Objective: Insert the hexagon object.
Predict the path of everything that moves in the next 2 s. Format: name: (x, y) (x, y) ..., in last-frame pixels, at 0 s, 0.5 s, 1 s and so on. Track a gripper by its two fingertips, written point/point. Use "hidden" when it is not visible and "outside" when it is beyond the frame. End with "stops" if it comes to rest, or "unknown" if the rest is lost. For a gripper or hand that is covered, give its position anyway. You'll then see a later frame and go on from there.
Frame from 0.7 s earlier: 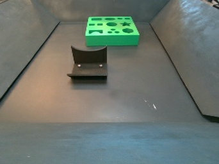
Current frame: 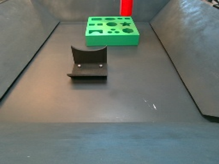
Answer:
red hexagonal peg: (127, 2) (128, 11) (128, 18) (129, 20) (131, 25)
robot gripper: outside outside (122, 14)/(136, 13) (123, 16)/(137, 15) (125, 23)/(138, 22)

